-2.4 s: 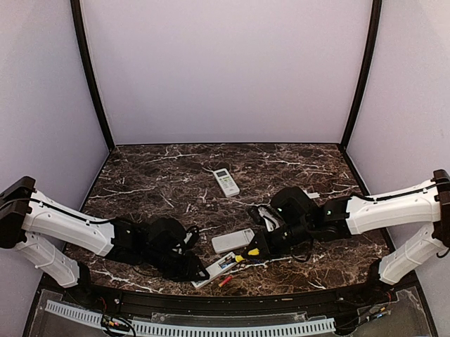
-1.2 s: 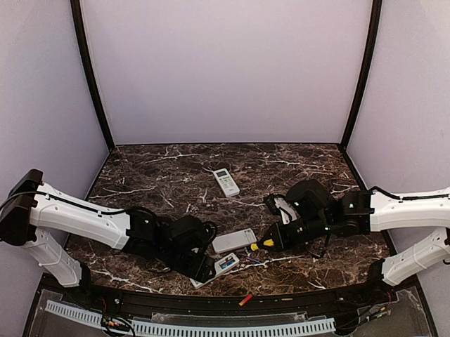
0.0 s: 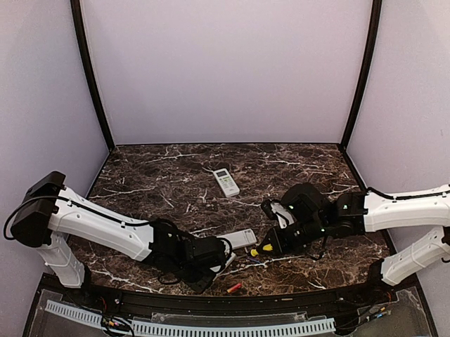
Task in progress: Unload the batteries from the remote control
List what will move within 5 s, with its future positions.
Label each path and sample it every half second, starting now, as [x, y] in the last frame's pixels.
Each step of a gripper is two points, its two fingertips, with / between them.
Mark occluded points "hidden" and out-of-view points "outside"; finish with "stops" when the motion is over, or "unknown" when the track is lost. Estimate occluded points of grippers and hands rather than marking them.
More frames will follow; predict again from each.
yellow screwdriver: [257, 251] [254, 250] [249, 249] [247, 251] [245, 253] [249, 248] [248, 249] [247, 249] [244, 253] [246, 255] [250, 253]
robot's right gripper: [259, 250]/[262, 250] [256, 248]/[259, 247] [251, 248]/[254, 247] [251, 249]/[254, 248] [247, 252]/[250, 251] [252, 246]/[255, 245] [250, 249]/[253, 247] [249, 250]/[252, 248] [245, 248]/[247, 248] [244, 257]/[247, 257] [252, 252]/[255, 252]

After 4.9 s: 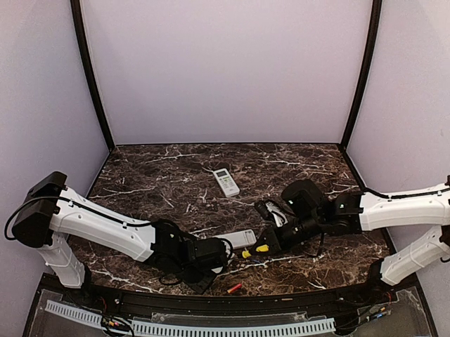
yellow screwdriver: [250, 253] [248, 253] [246, 254] [243, 252] [242, 250] [248, 239] [266, 232] [274, 232] [276, 235] [270, 247] [267, 249]
robot's left gripper: [200, 277]/[209, 283] [200, 277]/[209, 283] [200, 277]/[209, 283] [200, 277]/[210, 283] [200, 277]/[210, 283] [192, 264]/[214, 276] [177, 223]/[202, 228] [153, 201]/[174, 202] [134, 182]/[153, 182] [135, 182]/[154, 182] [130, 153]/[150, 152]
robot's right gripper: [252, 252]/[255, 252] [251, 254]/[254, 254] [248, 253]/[251, 252] [244, 251]/[247, 250] [243, 250]/[246, 250] [247, 239]/[251, 239] [268, 228]/[271, 228] [283, 235]/[286, 236] [279, 230]/[284, 231] [279, 235]/[293, 237] [257, 207]/[281, 206]

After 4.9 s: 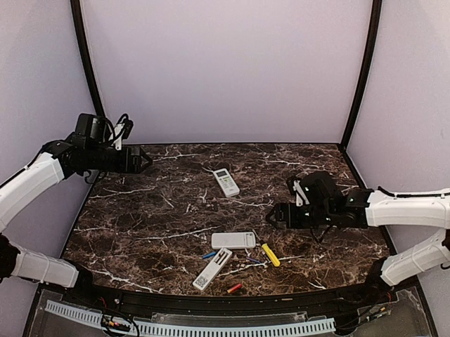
white remote with display and green sticker: [226, 183] [226, 183] [226, 183] [226, 183] [226, 183] [226, 184] [225, 189] [223, 194] [220, 204] [217, 215] [217, 217]
robot's left gripper: [132, 163]/[152, 163] [124, 156]/[144, 154] [119, 152]/[139, 149] [119, 152]/[140, 150] [119, 152]/[140, 150] [119, 153]/[140, 150] [118, 149]/[137, 148] [152, 156]/[164, 164] [182, 182]/[189, 202] [197, 201]/[200, 218] [199, 210]/[201, 221]
robot's right gripper: [268, 218]/[290, 218] [240, 201]/[263, 197] [228, 199]/[250, 192] [225, 197]/[245, 190] [226, 195]/[242, 189] [227, 194]/[240, 189] [231, 193]/[243, 189] [239, 206]/[247, 205] [245, 211]/[247, 213] [241, 221]/[240, 223] [241, 220]/[241, 226]

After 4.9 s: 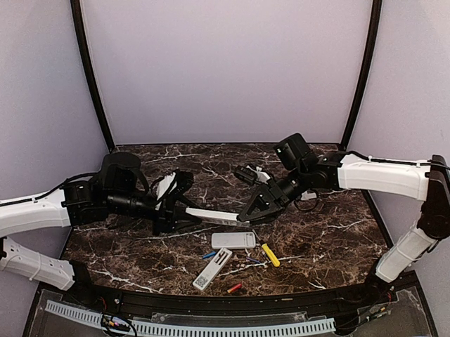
white remote with display and green sticker: [217, 217] [218, 216] [218, 214] [214, 206] [210, 195] [209, 193] [209, 196] stops
small white battery cover: hidden hidden [239, 206] [235, 197] [230, 186] [229, 184] [230, 187] stops
robot's left gripper: [199, 210]/[200, 221] [203, 220]/[204, 229] [202, 219]/[202, 223] [187, 187]/[188, 188] [190, 193]/[189, 193] [192, 197]/[192, 197] stops
robot's right gripper: [241, 220]/[241, 225] [243, 217]/[244, 224] [244, 199]/[247, 209] [255, 172]/[261, 177] [247, 188]/[255, 188] [231, 191]/[237, 188] [228, 191]/[233, 189] [226, 193]/[231, 191] [227, 193]/[229, 191] [227, 192]/[229, 190] [232, 189]/[237, 187]

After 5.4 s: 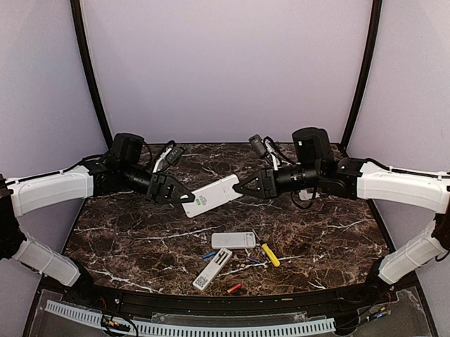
white remote with display and green sticker: [212, 196] [212, 196] [212, 196] [212, 198] [212, 198] [212, 197] [211, 197] [210, 195] [202, 192] [185, 212] [177, 225]
small white battery cover: [233, 187] [233, 187] [232, 187] [231, 190] [231, 190] [232, 189] [230, 188] [230, 184] [249, 179] [264, 195] [264, 211]
robot's left gripper: [194, 199]/[193, 199] [194, 198]/[194, 199] [194, 198]/[194, 199] [195, 200]/[194, 200] [195, 200]/[194, 200] [195, 200]/[195, 200] [194, 199]/[194, 200] [194, 198]/[195, 199] [189, 194]/[191, 194] [170, 222]/[172, 221] [164, 230]/[166, 229]
robot's right gripper: [236, 188]/[240, 187] [241, 185]/[242, 184] [237, 189]/[243, 187] [229, 198]/[237, 194] [228, 194]/[234, 192] [233, 189]/[237, 188] [235, 187]/[237, 186] [233, 183]/[234, 182] [247, 176]/[248, 176] [264, 196]/[264, 196] [261, 216]/[262, 216]

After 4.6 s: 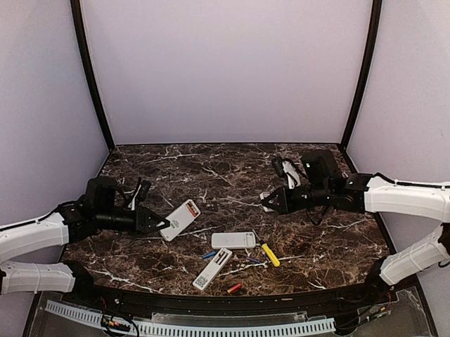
white remote with display and green sticker: [179, 220] [177, 227] [176, 229] [176, 235] [179, 241] [183, 247] stops
small white battery cover: [267, 201] [263, 214] [261, 223] [260, 229] [259, 230] [259, 230] [259, 230] [259, 230] [259, 230] [259, 230] hidden
robot's left gripper: [167, 224]/[169, 223] [164, 232]/[166, 231] [164, 233]/[166, 232] [164, 238]/[166, 237] [168, 243]/[170, 242] [163, 248]/[174, 243] [140, 216]/[161, 210] [125, 177]/[149, 176] [125, 175]/[148, 175] [129, 179]/[151, 179] [132, 180]/[153, 180]
robot's right gripper: [264, 202]/[264, 202] [261, 216]/[261, 216] [258, 218]/[261, 217] [256, 216]/[265, 215] [262, 232]/[273, 228] [263, 229]/[277, 225] [267, 231]/[283, 226] [267, 245]/[284, 241] [269, 256]/[283, 252] [270, 255]/[280, 252] [272, 256]/[277, 254]

